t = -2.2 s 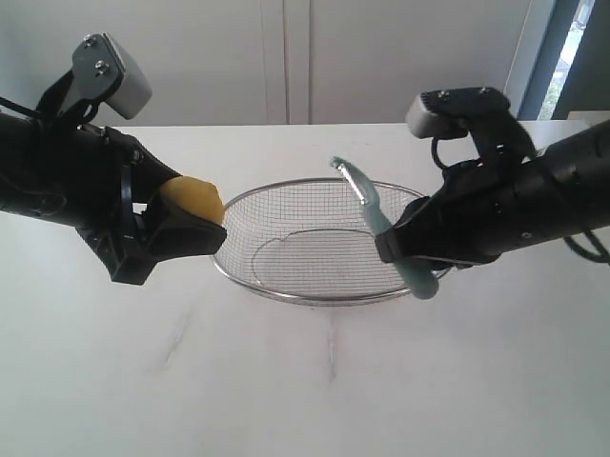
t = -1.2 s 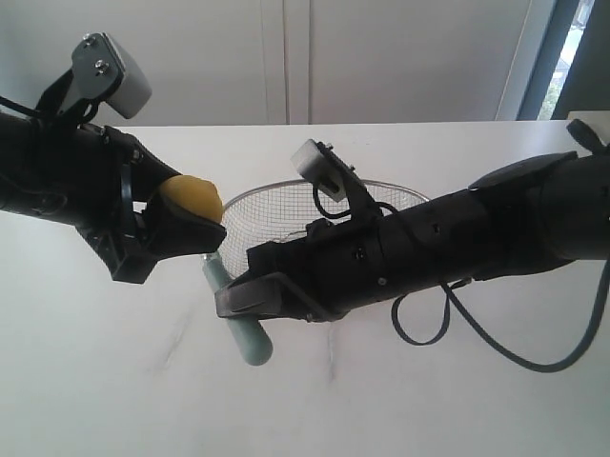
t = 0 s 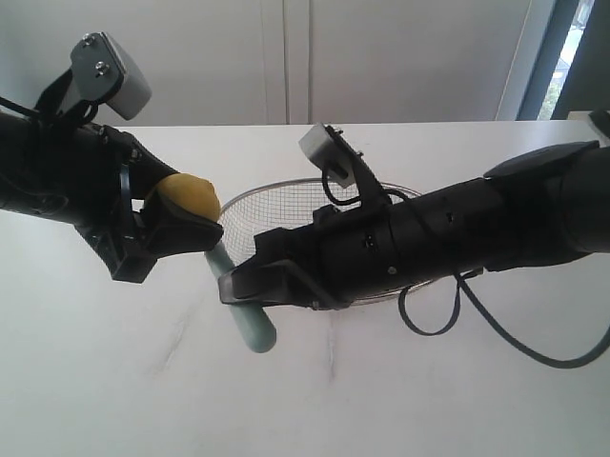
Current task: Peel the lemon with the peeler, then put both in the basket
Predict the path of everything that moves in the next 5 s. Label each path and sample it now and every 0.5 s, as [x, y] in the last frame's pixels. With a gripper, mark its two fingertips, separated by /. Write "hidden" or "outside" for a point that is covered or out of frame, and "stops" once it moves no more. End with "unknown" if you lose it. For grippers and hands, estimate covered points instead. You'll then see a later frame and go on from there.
teal peeler: [228, 277] [243, 254] [254, 234] [260, 219] [274, 172] [395, 114] [412, 158] [389, 215] [374, 241] [360, 249] [351, 251]
robot's right gripper: [218, 294]/[236, 297] [235, 271]/[254, 272] [249, 245]/[269, 245] [261, 236]/[281, 238] [264, 198]/[285, 200] [414, 113]/[440, 111] [399, 181]/[420, 178] [387, 225]/[406, 221] [368, 257]/[385, 250] [364, 279]/[387, 270] [362, 221]/[387, 211]

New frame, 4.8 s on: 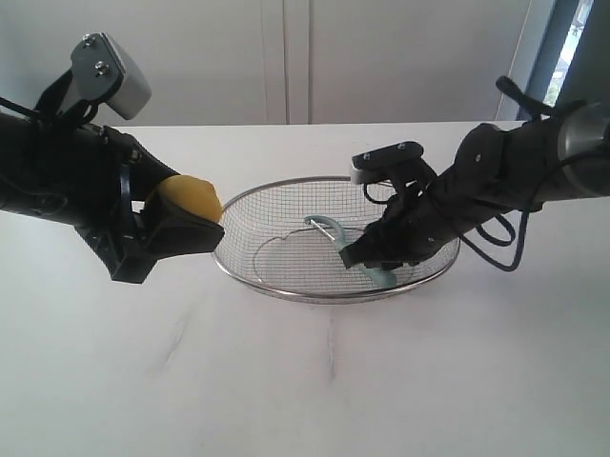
yellow lemon: [189, 206] [189, 206] [190, 212] [212, 186] [234, 159] [255, 132] [272, 179] [285, 208] [294, 231] [292, 247] [296, 254]
robot's left gripper: [191, 198]/[222, 239] [191, 198]/[222, 239] [194, 205]/[223, 247] [198, 226]/[225, 267] [216, 202]/[254, 227] [253, 130]/[295, 145] [267, 169]/[303, 189] [291, 206]/[321, 232] [296, 225]/[323, 254] [296, 235]/[322, 265] [294, 251]/[320, 281]
robot's right gripper: [362, 262]/[386, 253] [371, 203]/[391, 195] [406, 214]/[406, 214] [412, 215]/[412, 215] stops

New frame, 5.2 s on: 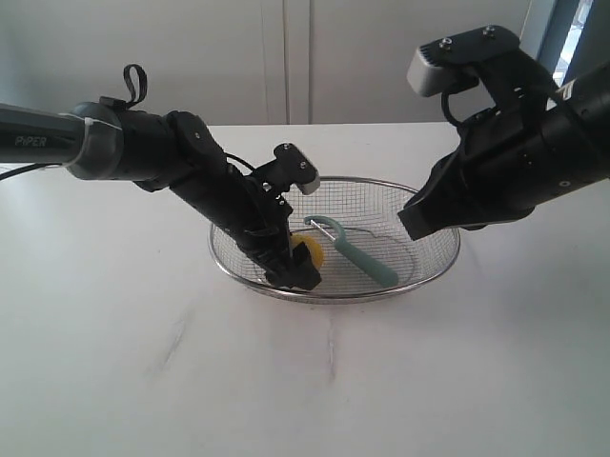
robot's left gripper: [292, 248]/[323, 284] [298, 233]/[334, 270] [250, 187]/[275, 210] [208, 212]/[211, 215] [91, 224]/[94, 227] outside outside stops
robot's right gripper: [412, 215]/[412, 215] [412, 215]/[412, 215] [412, 215]/[412, 215] [412, 215]/[412, 215] [412, 215]/[412, 215] [415, 203]/[415, 203] [494, 159]/[494, 159] [545, 130]/[545, 129] outside outside outside

